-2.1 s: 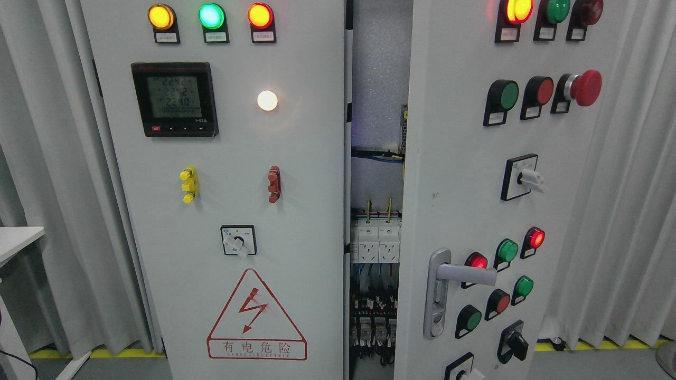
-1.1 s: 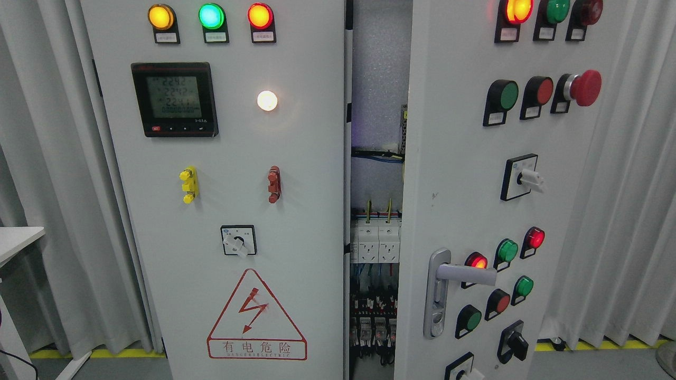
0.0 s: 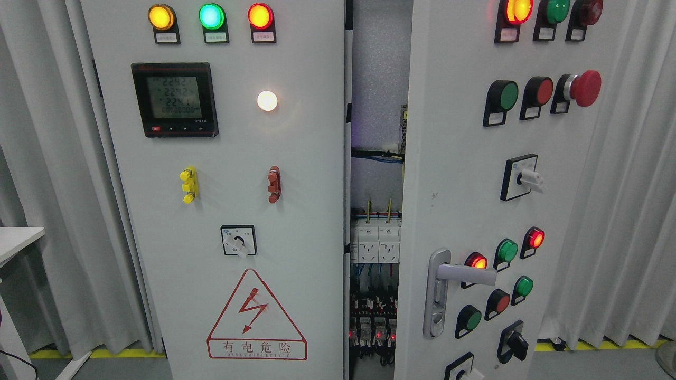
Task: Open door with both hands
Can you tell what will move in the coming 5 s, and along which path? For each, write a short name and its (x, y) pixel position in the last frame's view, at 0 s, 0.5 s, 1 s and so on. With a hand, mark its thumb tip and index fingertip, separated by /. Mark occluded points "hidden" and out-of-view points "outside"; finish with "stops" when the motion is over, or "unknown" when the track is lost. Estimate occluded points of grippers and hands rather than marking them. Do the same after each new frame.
left robot hand: outside outside outside outside (214, 335)/(279, 328) (216, 292)/(284, 292) (219, 213)/(293, 220) (233, 153)/(313, 166) (270, 123)/(351, 142) (321, 105)/(403, 127) (359, 112)/(432, 137)

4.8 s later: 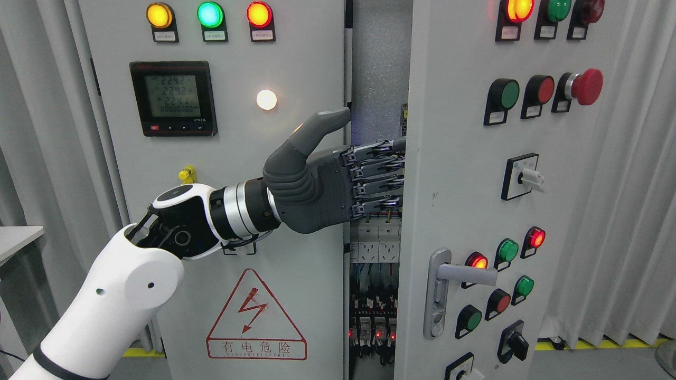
grey cabinet door with handle and push buttons: (494, 179) (496, 179) (514, 179) (546, 181) (580, 186) (602, 192) (615, 200) (619, 205) stops
left robot hand: (349, 114)/(425, 138) (375, 110)/(445, 136) (409, 109)/(481, 136) (454, 114)/(529, 146) (505, 133)/(590, 171) (555, 141)/(643, 184) (617, 152)/(675, 194) (675, 172)/(675, 213) (675, 189)/(675, 228) (675, 190)/(675, 228) (675, 183)/(675, 221)

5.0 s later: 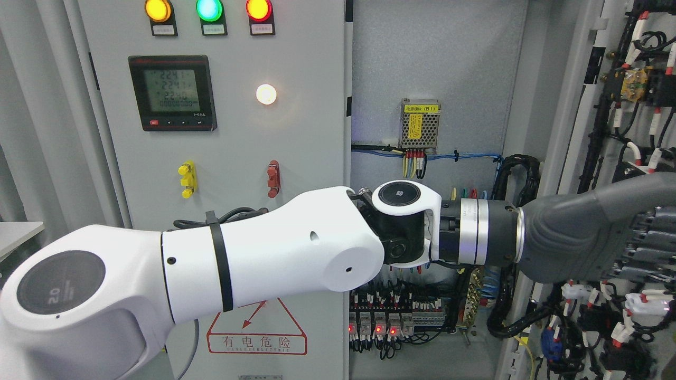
left robot hand: (675, 183)/(675, 221) (675, 178)/(675, 215) (586, 201)/(631, 227) (497, 241)/(562, 257) outside outside outside outside outside outside outside
right robot hand: outside outside outside outside outside outside outside outside outside (456, 354)/(415, 308) (448, 315)/(408, 272)

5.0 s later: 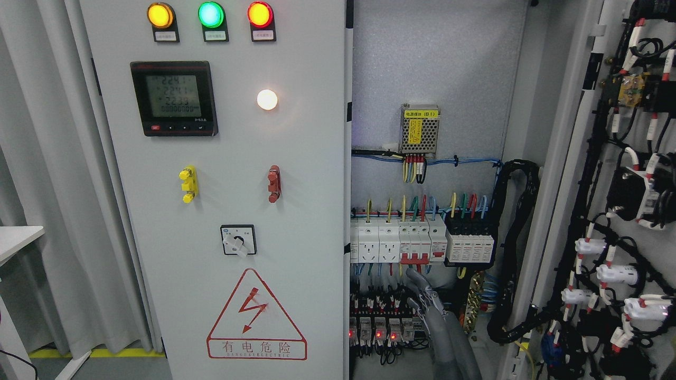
right robot hand: (448, 315)/(408, 271) (436, 282)/(398, 242) (420, 258)/(381, 222) (404, 236)/(366, 204) (393, 207)/(364, 187) (392, 195)/(360, 177) (385, 188)/(350, 171) (382, 183)/(344, 168) (382, 179)/(341, 166) stops

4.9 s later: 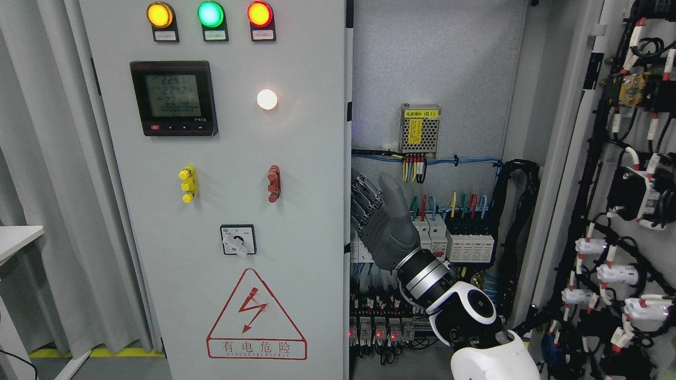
grey cabinet door with meter and warning sign: (237, 179) (237, 179) (235, 179) (232, 178) (231, 179) (199, 181) (127, 185) (80, 194) (71, 198) stops
right robot hand: (384, 175)/(337, 166) (386, 175)/(336, 167) (386, 176)/(334, 169) (386, 177)/(333, 170) (386, 179)/(332, 170) (384, 185)/(329, 172) (377, 193)/(320, 177) (353, 207)/(292, 192) (313, 234)/(245, 221) (263, 276)/(186, 265) (220, 310)/(138, 306)

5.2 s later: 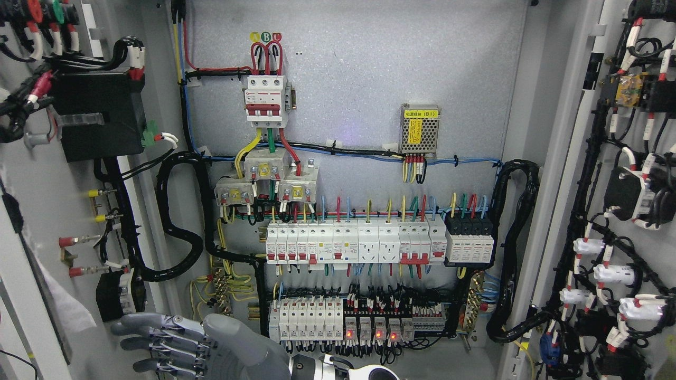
grey cabinet door with meter and warning sign: (72, 198) (72, 198) (71, 199) (66, 201) (63, 203) (60, 205) stops
right robot hand: (206, 320)/(121, 319) (188, 327)/(103, 328) (168, 337)/(83, 342) (152, 340)/(70, 350) (139, 341)/(63, 351) (125, 353)/(49, 366) (113, 361)/(41, 374) (103, 367)/(33, 379) (96, 371)/(27, 379) (91, 371)/(23, 379) (89, 372)/(21, 379)

